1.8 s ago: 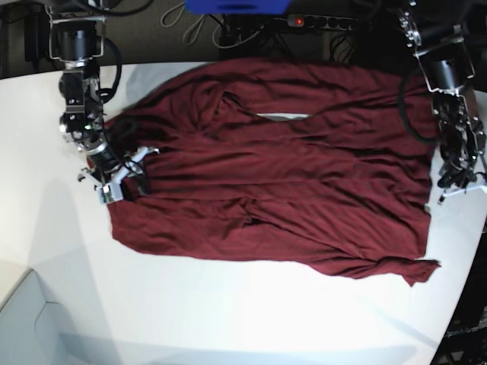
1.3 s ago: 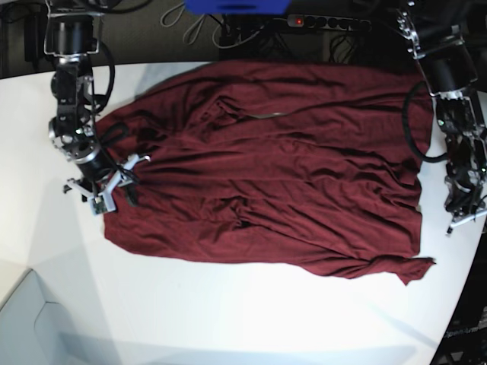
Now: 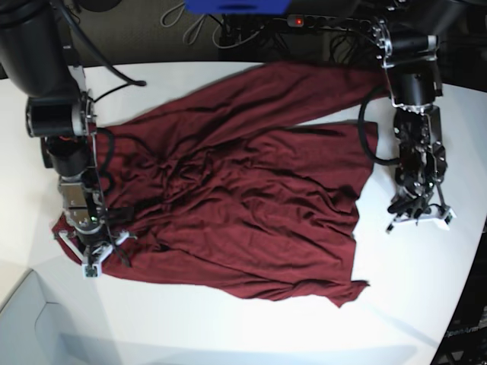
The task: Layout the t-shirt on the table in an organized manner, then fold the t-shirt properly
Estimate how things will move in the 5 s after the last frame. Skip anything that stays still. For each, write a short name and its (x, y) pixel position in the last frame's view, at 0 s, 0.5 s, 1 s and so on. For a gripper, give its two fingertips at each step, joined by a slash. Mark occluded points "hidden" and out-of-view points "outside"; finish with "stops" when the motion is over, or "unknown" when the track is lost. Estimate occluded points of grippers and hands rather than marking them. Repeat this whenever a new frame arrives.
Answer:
robot's left gripper: (407, 220)/(407, 220) (366, 231)/(366, 231) (368, 200)/(368, 200) (338, 136)/(338, 136) (382, 96)/(382, 96) (382, 96)/(382, 96) (385, 106)/(385, 106) (385, 143)/(385, 144) (375, 181)/(375, 181) (403, 132)/(403, 133) (430, 124)/(430, 124)
robot's right gripper: (102, 261)/(101, 261) (113, 269)/(112, 269) (116, 232)/(116, 232) (123, 205)/(122, 205) (123, 206)/(122, 206) (125, 204)/(124, 204) (124, 205)/(124, 206) (119, 210)/(119, 210) (106, 211)/(105, 211) (105, 211)/(104, 211) (106, 194)/(105, 194)

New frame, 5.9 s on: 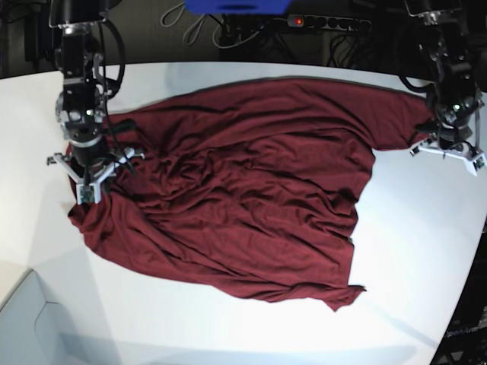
dark red long-sleeve t-shirt: (239, 187) (239, 187) (239, 186) (243, 185) (271, 177) (278, 175) stops
robot's left gripper: (444, 151)/(444, 151) (449, 184)/(449, 184) (364, 170)/(364, 171) (382, 176)/(382, 176) (432, 154)/(432, 154) (437, 152)/(437, 152) (461, 194)/(461, 194) (475, 165)/(475, 165) (474, 161)/(474, 161) (473, 156)/(473, 156) (482, 141)/(482, 141)
robot's right gripper: (107, 196)/(97, 196) (97, 199)/(80, 198) (126, 157)/(114, 157) (133, 142)/(122, 143) (131, 130)/(120, 131) (127, 154)/(115, 155) (167, 195)/(144, 201) (181, 181)/(158, 189) (174, 193)/(164, 197) (169, 221)/(164, 222) (142, 313)/(141, 313)

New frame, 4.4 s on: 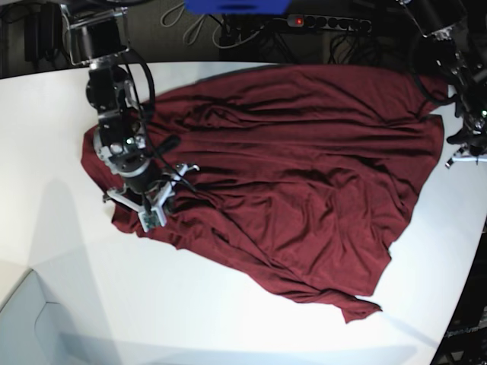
dark red long-sleeve t-shirt: (278, 175) (278, 175) (278, 175) (278, 175) (278, 175) (276, 180) (275, 182) (273, 183) (272, 183) stops
robot's left gripper: (474, 158)/(474, 158) (478, 147)/(478, 147) (484, 145)/(484, 145) (484, 146)/(484, 147) (484, 146)/(484, 146) (485, 147)/(485, 147) (481, 145)/(481, 145) (476, 164)/(475, 164) (436, 192)/(436, 192) (446, 163)/(446, 163) (451, 187)/(451, 187)
robot's right gripper: (171, 214)/(165, 215) (144, 303)/(143, 303) (200, 257)/(178, 266) (191, 221)/(173, 229) (181, 219)/(177, 221) (160, 277)/(159, 277) (160, 307)/(159, 307) (129, 308)/(128, 308) (142, 305)/(123, 307) (140, 265)/(121, 266) (113, 212)/(103, 211)

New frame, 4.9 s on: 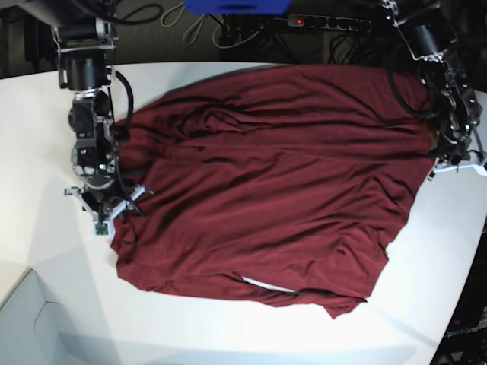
robot's left gripper: (447, 168)/(447, 168) (400, 259)/(400, 259) (361, 281)/(361, 281) (374, 249)/(374, 249) (413, 233)/(412, 233) (401, 271)/(401, 271) (417, 213)/(417, 213) (425, 161)/(425, 161) (431, 178)/(431, 178) (437, 191)/(437, 191) (451, 152)/(451, 152)
robot's right gripper: (124, 216)/(109, 216) (93, 188)/(89, 188) (82, 207)/(78, 207) (86, 207)/(81, 207) (119, 189)/(114, 189) (129, 177)/(124, 177) (106, 197)/(101, 197) (113, 200)/(109, 200) (114, 193)/(109, 193) (115, 185)/(101, 186) (130, 157)/(114, 159)

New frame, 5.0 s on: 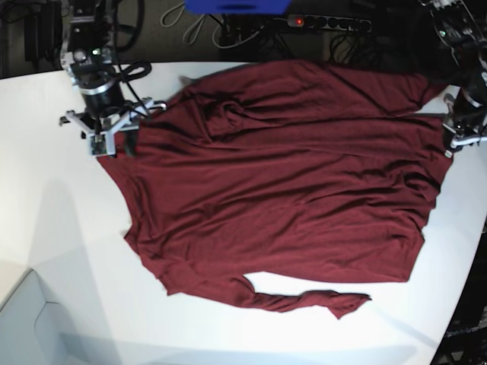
robot's left gripper: (451, 152)/(451, 152) (445, 87)/(444, 89) (424, 106)/(423, 108) (434, 123)/(433, 125) (421, 152)/(420, 153) (425, 147)/(423, 148) (460, 118)/(455, 121) (458, 111)/(445, 119) (458, 110)/(446, 118) (460, 119)/(449, 124) (450, 115)/(450, 115)
robot's right gripper: (130, 157)/(114, 159) (136, 143)/(121, 144) (139, 140)/(123, 141) (138, 136)/(123, 138) (136, 132)/(121, 133) (133, 132)/(118, 134) (132, 129)/(116, 131) stops

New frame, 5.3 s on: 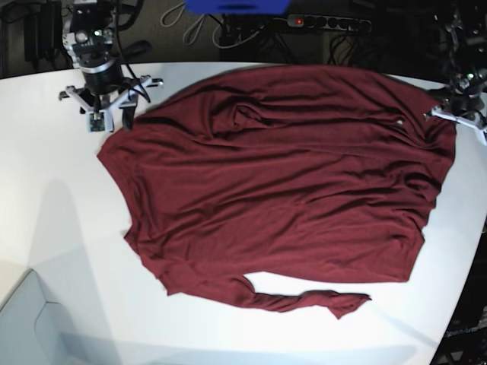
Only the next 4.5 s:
robot's left gripper: (457, 122)/(457, 122) (468, 119)/(468, 119) (473, 121)/(473, 121) (473, 121)/(473, 121) (473, 121)/(473, 121) (473, 121)/(472, 121) (484, 128)/(484, 128) (485, 132)/(485, 132) (455, 107)/(436, 114) (449, 75)/(427, 87)
robot's right gripper: (130, 129)/(115, 130) (130, 126)/(115, 128) (175, 109)/(155, 116) (207, 88)/(181, 97) (212, 88)/(187, 97) (201, 92)/(200, 92) (180, 105)/(179, 106) (181, 106)/(180, 106) stops

